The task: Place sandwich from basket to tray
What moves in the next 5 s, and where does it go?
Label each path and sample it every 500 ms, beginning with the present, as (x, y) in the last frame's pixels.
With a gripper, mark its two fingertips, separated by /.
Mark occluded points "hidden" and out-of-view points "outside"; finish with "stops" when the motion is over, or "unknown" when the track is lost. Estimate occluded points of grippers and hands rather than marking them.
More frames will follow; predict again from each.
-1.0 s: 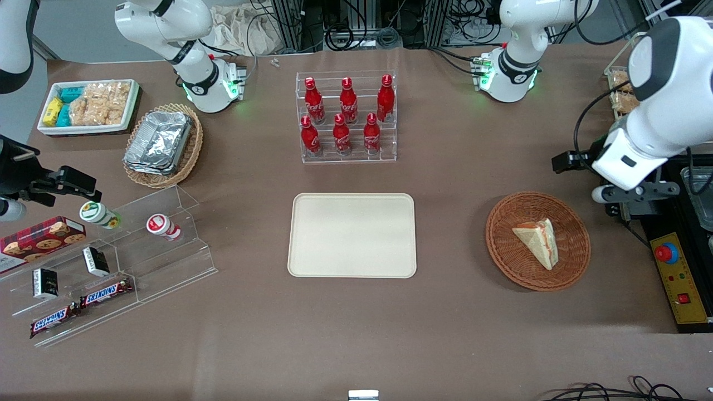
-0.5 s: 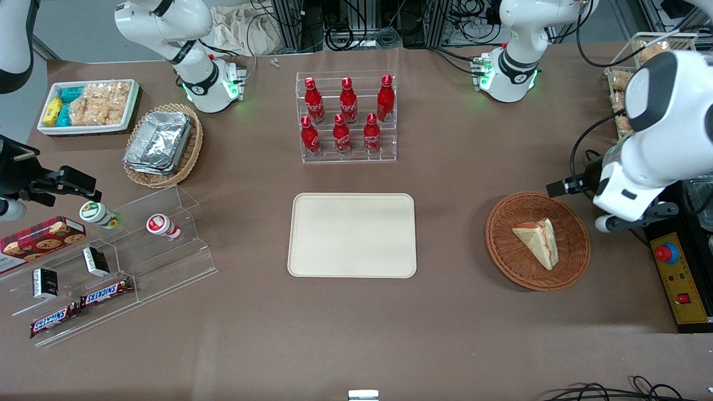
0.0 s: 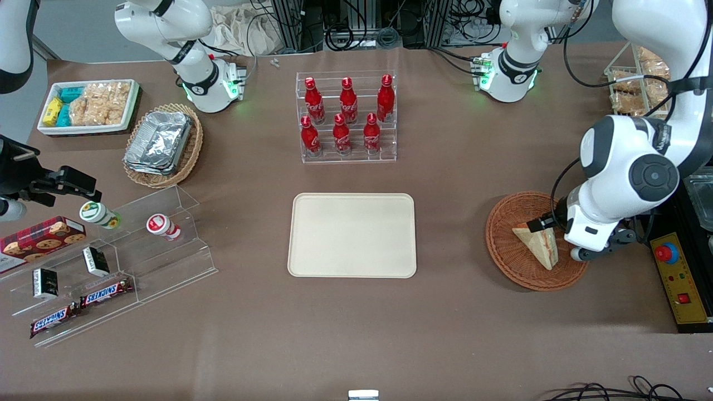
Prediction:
triangular sandwich: (538, 242) (538, 242) (538, 242) (538, 242) (542, 241) (549, 238) (527, 225) (448, 224) (408, 230) (400, 233) (399, 236)
gripper: (537, 231)/(569, 217) (543, 233)/(572, 219) (537, 236)/(564, 221) (534, 238)/(560, 223) (538, 238)/(551, 230) (551, 233)/(556, 230) (531, 212)/(537, 209) (436, 207)/(444, 206) (406, 217)/(411, 216) (399, 225)/(404, 224) (391, 233)/(412, 229)

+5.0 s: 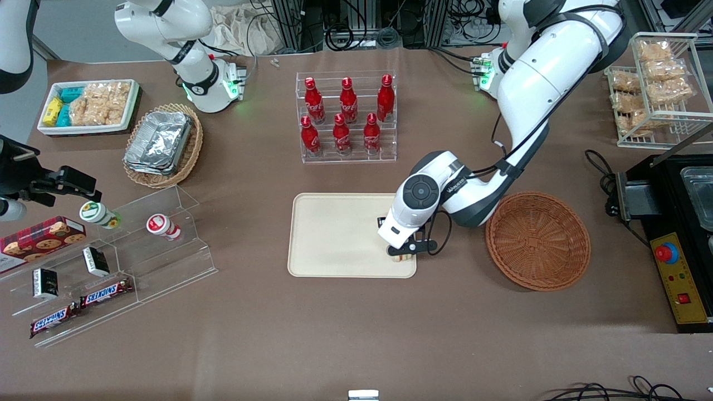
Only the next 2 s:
gripper: (392, 232)/(412, 229) (407, 239)/(438, 230) (429, 225)/(464, 213) (461, 216)/(498, 203) (492, 206)/(531, 197)

